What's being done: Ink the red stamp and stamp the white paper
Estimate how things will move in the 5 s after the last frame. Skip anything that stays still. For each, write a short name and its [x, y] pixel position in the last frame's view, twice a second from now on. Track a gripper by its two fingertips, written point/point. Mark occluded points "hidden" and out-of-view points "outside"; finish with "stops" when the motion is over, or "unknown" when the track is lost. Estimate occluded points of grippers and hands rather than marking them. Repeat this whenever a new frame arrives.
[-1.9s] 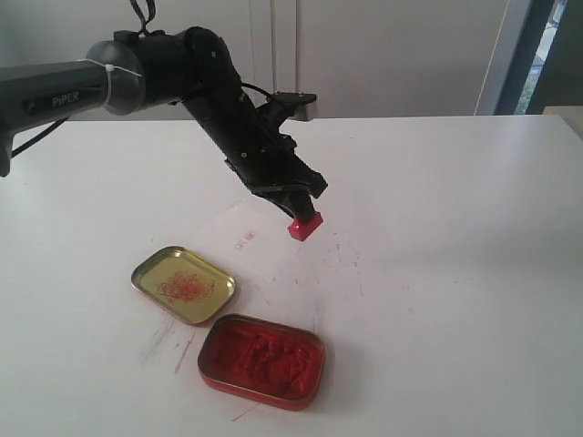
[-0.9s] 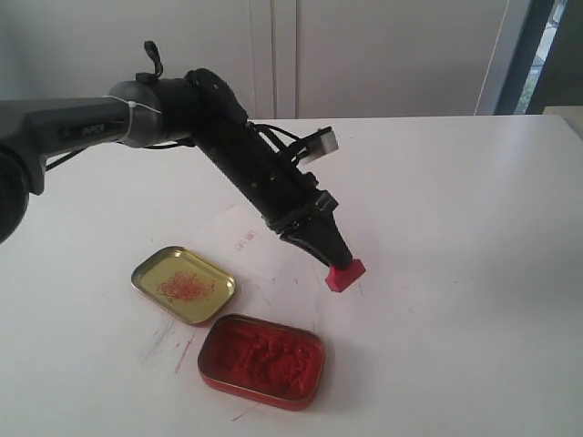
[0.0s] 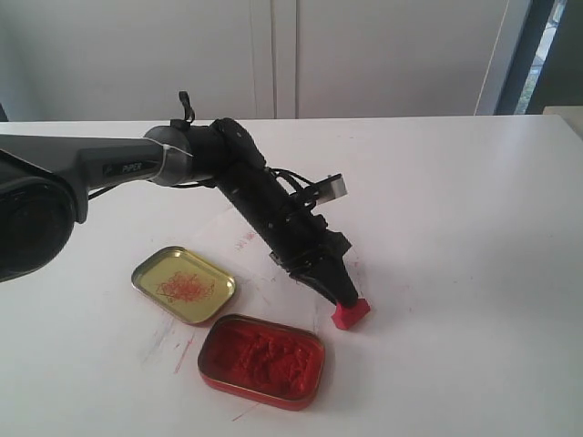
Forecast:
robot's left gripper: [348, 304]/[358, 304] [342, 304]/[363, 302] [314, 268]/[334, 266] [304, 247]/[310, 246] [296, 248]/[299, 247] [236, 213]/[239, 213] [169, 190]/[172, 190] [114, 179]/[117, 178] [78, 184]/[82, 184] [13, 172]/[18, 172] outside

